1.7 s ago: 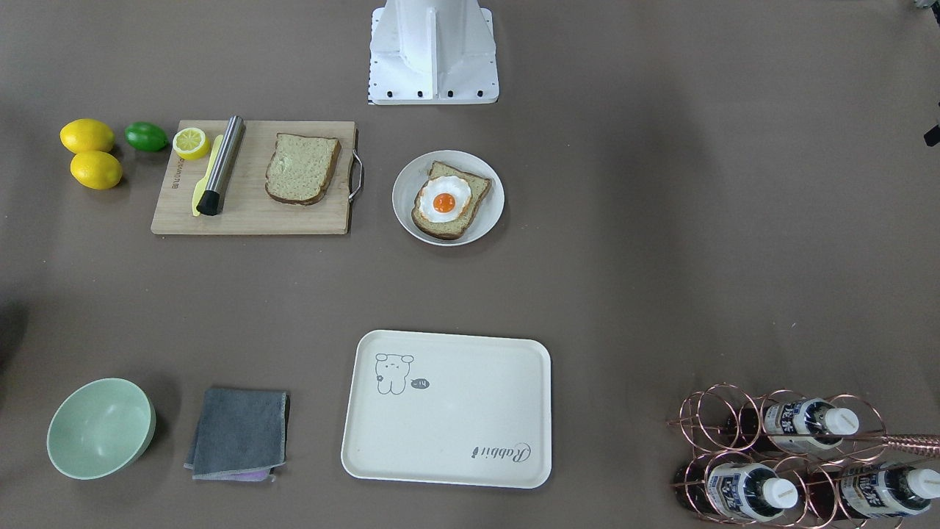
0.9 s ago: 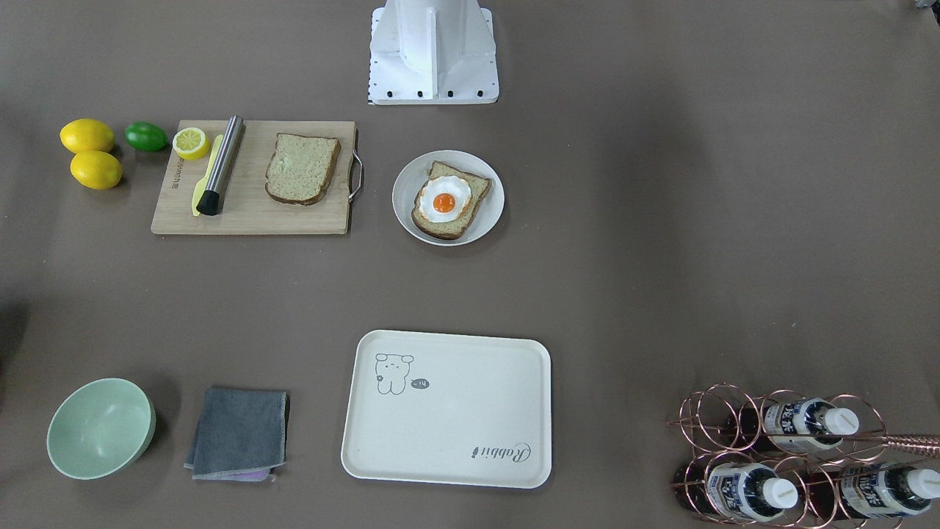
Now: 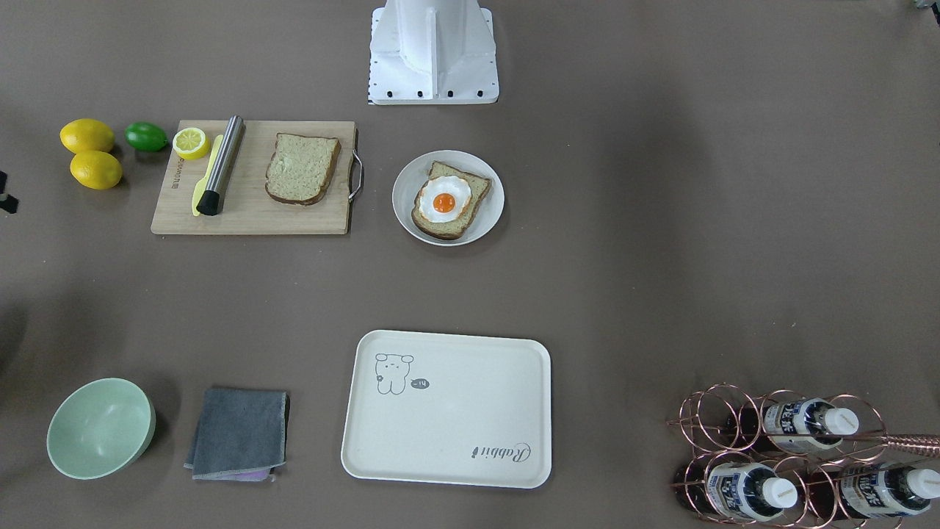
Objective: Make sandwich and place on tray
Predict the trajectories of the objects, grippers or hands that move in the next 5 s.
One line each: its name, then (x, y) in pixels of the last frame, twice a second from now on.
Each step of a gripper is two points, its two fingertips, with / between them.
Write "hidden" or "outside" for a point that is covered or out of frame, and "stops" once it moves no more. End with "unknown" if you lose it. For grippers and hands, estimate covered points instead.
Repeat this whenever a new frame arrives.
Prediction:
plain bread slice: (303, 168) (303, 168) (303, 168) (303, 168) (303, 168) (305, 167) (322, 164) (339, 162) (379, 174) (420, 187) (451, 196)
robot's right gripper: (13, 208)/outside (172, 195)/(121, 206) (260, 177)/(213, 186) (285, 172)/(245, 176) (285, 173)/(251, 175) (283, 173)/(258, 175) (281, 172)/(277, 173) (314, 163)/(310, 163) (373, 173)/(370, 173) (418, 192)/(415, 192) (427, 195)/(425, 195)

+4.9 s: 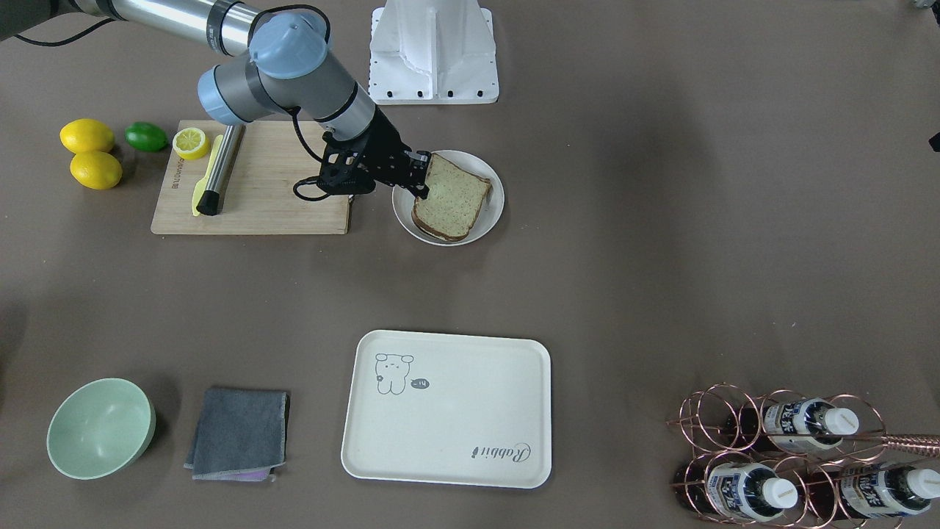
robot's left gripper: outside/(936, 146) outside/(936, 146) outside/(936, 147) outside/(910, 155) (832, 191)/(779, 175) (677, 204)/(624, 188) (572, 208)/(526, 194) (528, 221)/(494, 208) (516, 225)/(497, 217) (510, 221)/(496, 215) (501, 216)/(500, 216)
robot's right gripper: (426, 196)/(424, 196) (429, 191)/(426, 191) (430, 190)/(421, 190) (419, 194)/(381, 194) (359, 198)/(317, 196) (256, 200)/(213, 199) (133, 192)/(89, 196) (72, 181)/(26, 187) (57, 175)/(11, 182) (53, 176)/(7, 182) (44, 173)/outside

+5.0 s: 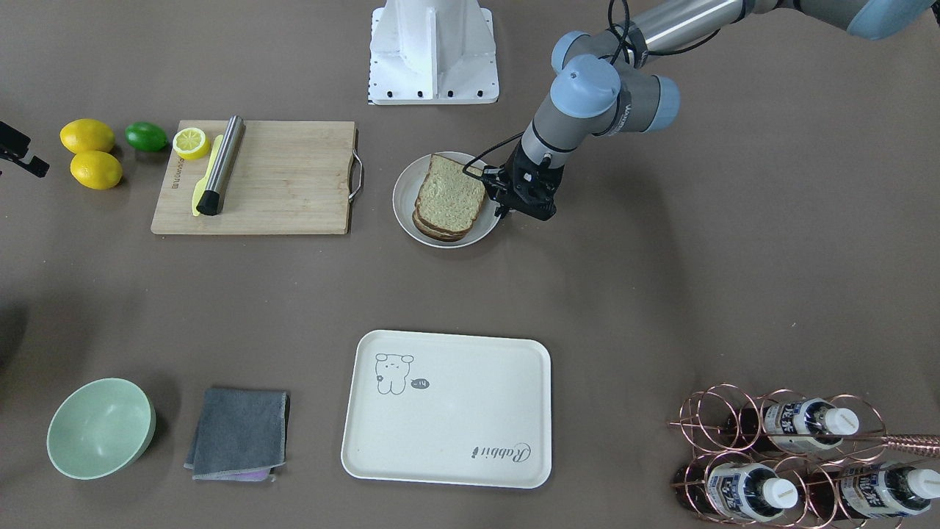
plain bread slice: (451, 194) (454, 221) (456, 249) (457, 330) (456, 376) (453, 397) (449, 400) stops
round white plate: (448, 200) (451, 226) (453, 252) (455, 331) (455, 377) (453, 398) (450, 401) stops
bread slice with fried egg: (449, 203) (452, 230) (455, 258) hidden hidden hidden hidden hidden hidden hidden hidden
robot's left gripper: (501, 216)/(500, 216) (496, 219)/(495, 218) (514, 248)/(513, 248) (522, 333)/(521, 333) (524, 384)/(523, 384) (518, 395)/(516, 395) (524, 398)/(493, 397) (577, 361)/(520, 360) (660, 282)/(602, 276) (806, 211)/(741, 202) outside/(914, 178)
robot's right gripper: (44, 172)/outside (40, 172)/outside (37, 171)/outside (35, 171)/outside (27, 159)/outside (22, 150)/outside (24, 149)/outside (35, 151)/outside (24, 162)/outside outside outside

